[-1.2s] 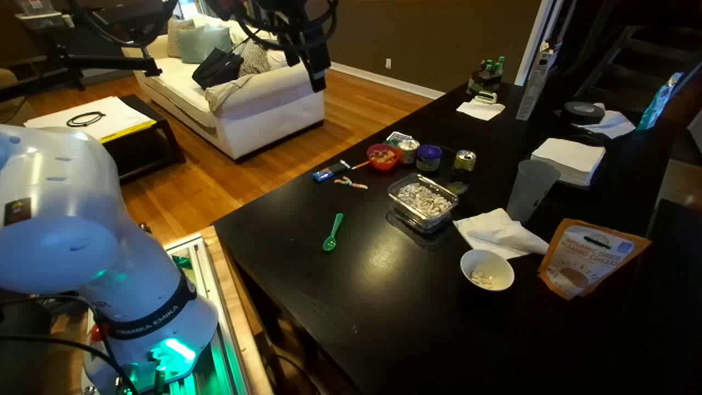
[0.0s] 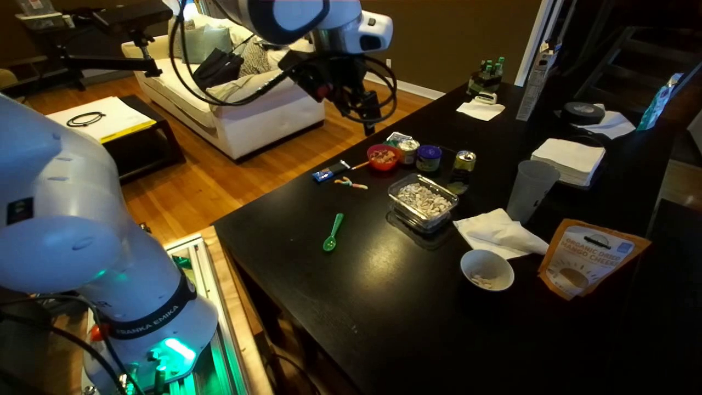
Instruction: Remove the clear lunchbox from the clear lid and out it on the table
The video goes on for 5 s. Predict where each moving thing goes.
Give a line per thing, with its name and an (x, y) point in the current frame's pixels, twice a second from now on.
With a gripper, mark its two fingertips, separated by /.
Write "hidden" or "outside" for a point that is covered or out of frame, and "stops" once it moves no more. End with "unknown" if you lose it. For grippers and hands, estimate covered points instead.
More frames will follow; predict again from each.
gripper: (370, 133)/(348, 115) (428, 148)/(403, 133) (456, 167)/(430, 153) (464, 181)/(437, 166) (461, 199)/(435, 183) (452, 213)/(430, 198) (452, 212)/(437, 201) (456, 213)/(447, 207) (454, 218)/(449, 214) (451, 217)/(451, 216) (449, 213)/(448, 213)

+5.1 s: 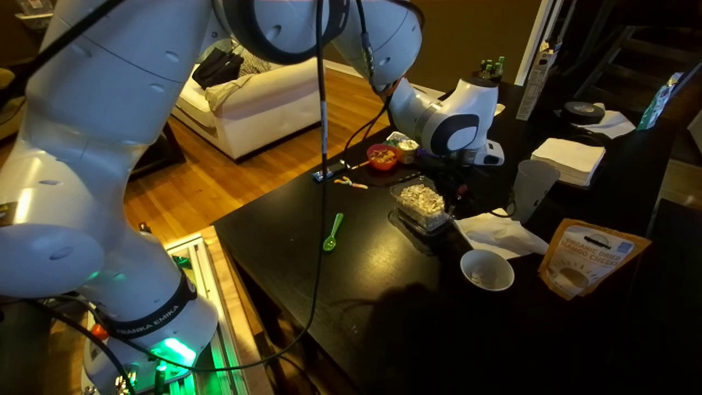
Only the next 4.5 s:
clear lunchbox with food: (421, 204) (413, 201) (405, 199) (398, 195) (392, 199) (387, 210) (381, 225) (381, 231) stops
gripper: (448, 212)/(448, 212) (440, 204)/(439, 204) (429, 199)/(428, 198) (421, 195)/(420, 194) (420, 197)/(420, 196) (419, 214)/(418, 213) (411, 232)/(410, 230) (409, 237)/(408, 236) (418, 241)/(409, 225) (446, 226)/(426, 199)

